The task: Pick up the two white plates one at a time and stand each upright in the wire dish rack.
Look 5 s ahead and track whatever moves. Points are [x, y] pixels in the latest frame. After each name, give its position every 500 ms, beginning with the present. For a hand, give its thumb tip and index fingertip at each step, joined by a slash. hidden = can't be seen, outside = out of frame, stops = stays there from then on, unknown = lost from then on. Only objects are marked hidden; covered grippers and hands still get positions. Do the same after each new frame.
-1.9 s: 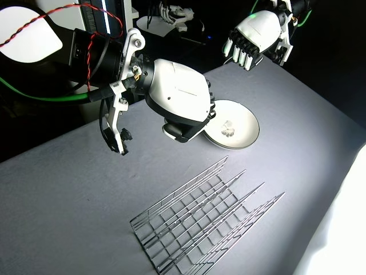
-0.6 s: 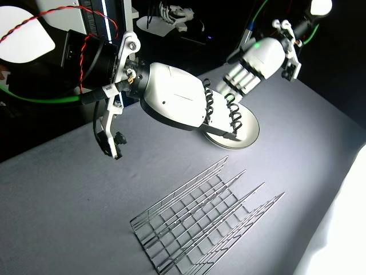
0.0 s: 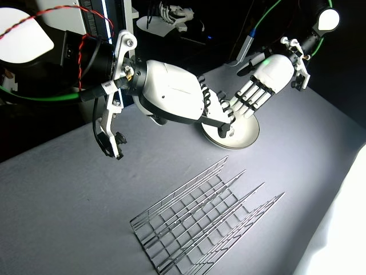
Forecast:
white plate with dark rim: [230, 124] [230, 124] [230, 124] [229, 125] [222, 127] stops
left robot hand: [162, 122]/[228, 112] [164, 130]/[226, 117] [165, 127]/[228, 112] [155, 129]/[219, 112] [151, 130]/[213, 113] [153, 130]/[211, 113] [161, 133]/[215, 115] [169, 137]/[221, 117] [176, 140]/[224, 118] stops
right robot hand: [238, 74]/[228, 107] [239, 77]/[230, 107] [239, 81]/[230, 111] [236, 85]/[227, 113] [226, 90]/[216, 118] [222, 94]/[211, 122] stops

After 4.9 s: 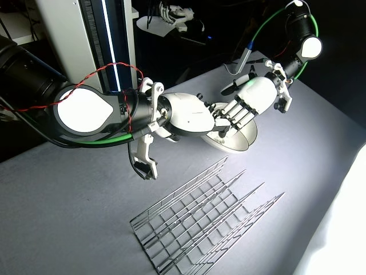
white plate with dark rim: [220, 128] [220, 128] [220, 128] [220, 128] [220, 128] [220, 128] [220, 128] [219, 127] [218, 127] [217, 125] [217, 120]
left robot hand: [177, 140]/[222, 117] [179, 141]/[222, 119] [181, 142]/[223, 120] [182, 143]/[224, 122] [186, 145]/[224, 124] [190, 146]/[225, 125] [194, 146]/[225, 126] [198, 141]/[223, 124] [201, 137]/[221, 123] [204, 132]/[222, 120] [206, 121]/[226, 112]
right robot hand: [222, 93]/[213, 122] [222, 93]/[213, 122] [222, 93]/[213, 122] [222, 93]/[213, 122] [222, 93]/[214, 122] [223, 93]/[214, 122] [224, 93]/[217, 122] [228, 92]/[222, 122] [231, 91]/[228, 122] [243, 83]/[245, 116] [258, 69]/[267, 103]

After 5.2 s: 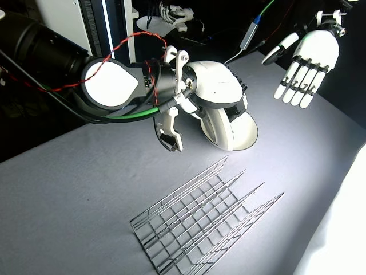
white plate with dark rim: [218, 117] [233, 110] [248, 104] [257, 104] [255, 118] [247, 141] [236, 164] [225, 187] [210, 209] [197, 218] [198, 219]
left robot hand: [208, 115]/[228, 107] [223, 105]/[246, 97] [238, 96]/[263, 86] [247, 92]/[273, 84] [242, 101]/[271, 98] [232, 122]/[262, 124] [219, 149]/[249, 155] [207, 177]/[234, 187] [193, 200]/[218, 218] [182, 209]/[204, 226] [186, 201]/[223, 225]
right robot hand: [263, 64]/[276, 97] [270, 63]/[281, 97] [276, 62]/[287, 97] [280, 58]/[289, 96] [268, 56]/[277, 95] [247, 65]/[253, 97] [235, 73]/[237, 105] [232, 77]/[232, 110] [230, 80]/[230, 113] [235, 84]/[237, 116] [235, 84]/[236, 117]

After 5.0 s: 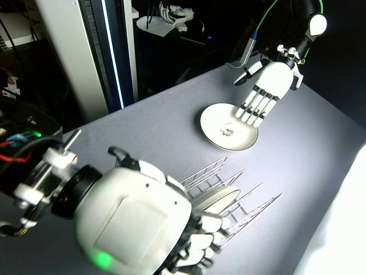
white plate with dark rim: [229, 127] [229, 127] [239, 124] [239, 124] [239, 124] [239, 124] [239, 124] [238, 125] stops
left robot hand: [186, 201]/[223, 225] [206, 124]/[285, 169] [186, 126]/[250, 120] [190, 135]/[244, 112] [199, 139]/[245, 117] [207, 142]/[246, 120] [214, 144]/[248, 122] [219, 146]/[249, 125] [222, 143]/[246, 125] [221, 138]/[238, 125] [220, 136]/[234, 125]

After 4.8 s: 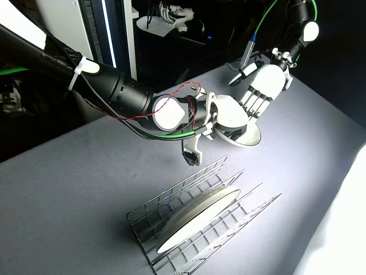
left robot hand: [221, 137]/[235, 125] [219, 135]/[233, 124] [218, 131]/[234, 122] [219, 131]/[238, 121] [216, 134]/[241, 121] [211, 133]/[243, 118] [206, 132]/[244, 115] [205, 134]/[246, 115] [210, 138]/[248, 119] [215, 143]/[249, 124] [218, 144]/[247, 125]

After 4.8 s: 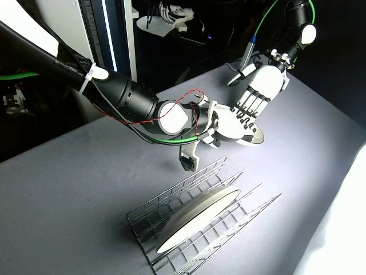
white plate with dark rim: [198, 219] [198, 219] [198, 219] [198, 219] [198, 219] [198, 219] [198, 219] [198, 219] [198, 219] [196, 221] [190, 225]
white plate with dark rim: [238, 125] [234, 125] [229, 124] [227, 116] [227, 96] [233, 97] [239, 103] [234, 129] [225, 157] [214, 168] [207, 174]
left robot hand: [218, 146]/[250, 126] [217, 141]/[243, 124] [215, 136]/[236, 122] [215, 122]/[233, 111] [217, 95]/[237, 87] [221, 89]/[245, 85] [226, 89]/[253, 88] [220, 116]/[248, 119] [211, 142]/[238, 147] [202, 154]/[228, 159] [196, 156]/[230, 160]
right robot hand: [229, 85]/[232, 113] [237, 85]/[241, 115] [245, 84]/[251, 116] [251, 84]/[259, 117] [255, 84]/[265, 116] [256, 84]/[265, 117] [256, 84]/[264, 117] stops

